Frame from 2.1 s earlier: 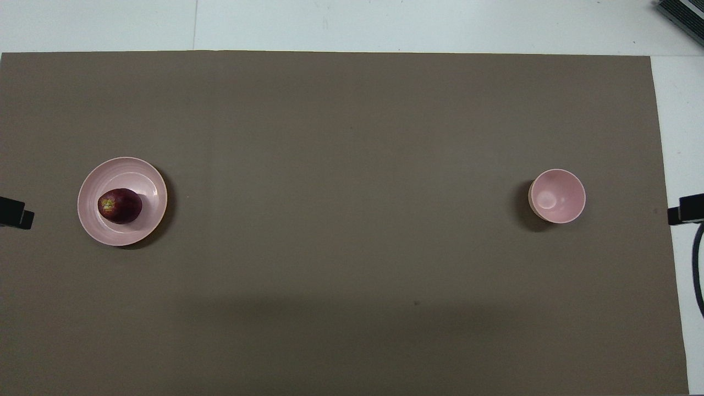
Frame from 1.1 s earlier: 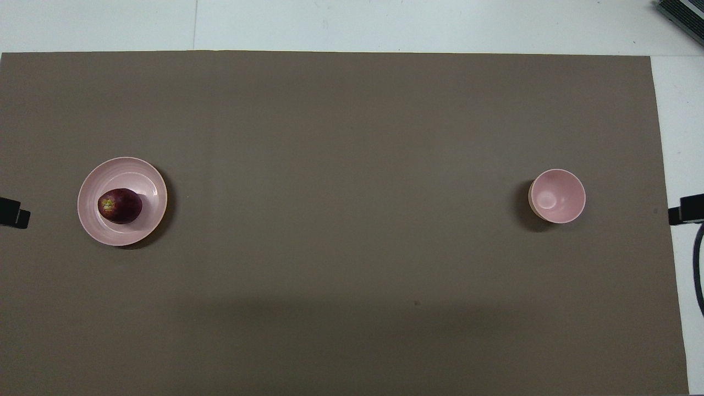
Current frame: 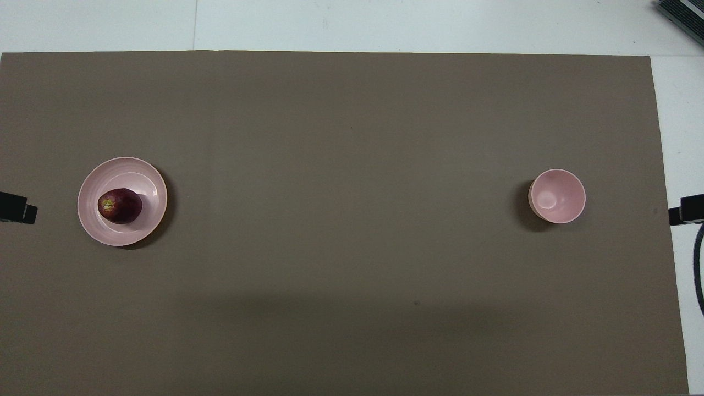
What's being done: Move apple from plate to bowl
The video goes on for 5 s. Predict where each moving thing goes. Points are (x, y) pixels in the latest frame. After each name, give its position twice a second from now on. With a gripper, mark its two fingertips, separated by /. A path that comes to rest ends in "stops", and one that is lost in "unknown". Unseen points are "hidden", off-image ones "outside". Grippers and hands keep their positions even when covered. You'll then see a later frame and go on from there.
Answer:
dark red apple: (120, 206) (120, 206) (120, 206) (120, 206) (120, 206) (117, 203) (135, 194) (195, 187) (273, 187) (342, 179) (379, 183)
robot's left gripper: (28, 215)/outside (73, 186)/(15, 182) (109, 185)/(62, 181) (131, 199)/(90, 197) (137, 199)/(97, 196) (134, 197)/(102, 195) (141, 187)/(109, 185) (210, 169)/(180, 172) (294, 173)/(268, 181) (358, 158)/(332, 170) (393, 161)/(366, 175)
robot's right gripper: outside/(676, 218) outside/(676, 218) outside/(674, 217) outside/(652, 226) (670, 219)/(612, 217) (671, 219)/(612, 217) (660, 222)/(604, 216) (602, 237)/(557, 213) (545, 235)/(516, 191) (502, 214)/(483, 162) (468, 195)/(451, 139)

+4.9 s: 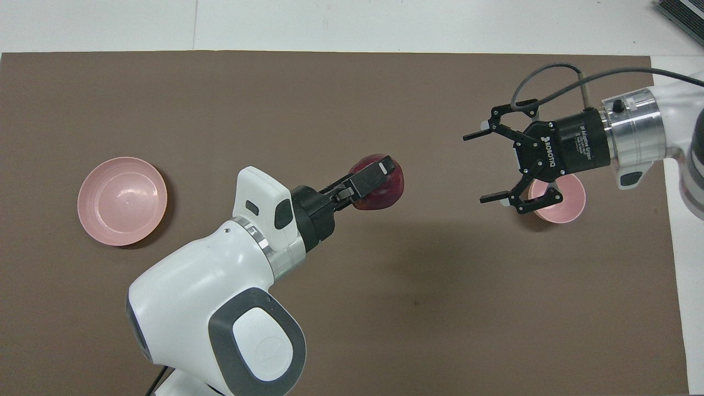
dark red apple: (375, 183) (394, 184) (396, 184) (397, 185) (397, 185) (402, 187) (410, 189) (438, 191) (492, 193) (542, 194) (565, 195)
robot's left gripper: (390, 161)/(363, 175) (408, 161)/(380, 175) (411, 162)/(383, 175) (412, 163)/(384, 176) (412, 163)/(384, 177) (413, 164)/(385, 177) (415, 163)/(380, 180) (415, 164)/(379, 181) (366, 144)/(337, 166) (329, 136)/(299, 155) (273, 175)/(235, 179)
robot's right gripper: (478, 197)/(463, 141) (430, 199)/(411, 144) (424, 203)/(403, 148) (419, 208)/(396, 153) (413, 210)/(390, 157) (410, 207)/(390, 161) (417, 209)/(396, 163) (451, 204)/(428, 166) (509, 200)/(480, 175) (559, 188)/(525, 175) (582, 187)/(546, 183)

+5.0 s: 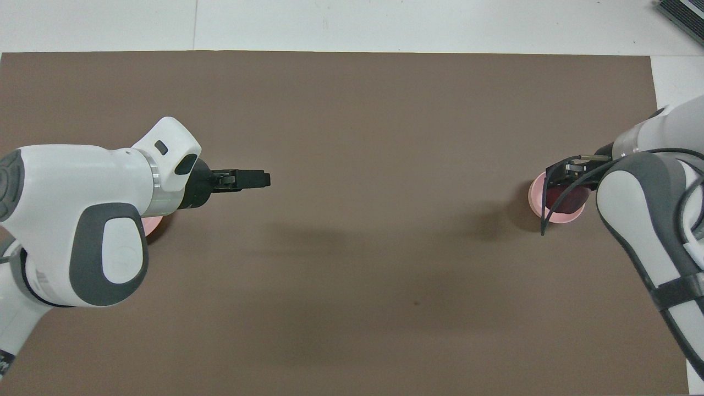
robot's left gripper: (264, 180)/(225, 183) (155, 186)/(102, 181) (53, 194)/outside (27, 195)/outside (12, 190)/outside (23, 190)/outside stops

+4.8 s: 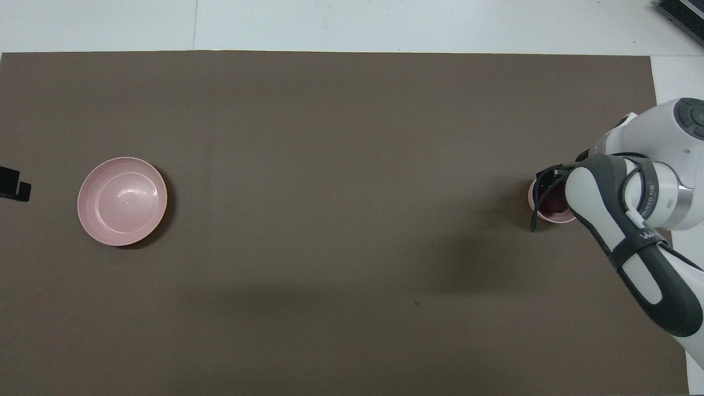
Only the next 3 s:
robot's right gripper: (580, 183)/(541, 184) (598, 172)/(555, 173) (644, 178)/(594, 179) (697, 192)/(639, 193) outside/(703, 209) outside/(684, 222) outside/(672, 226)

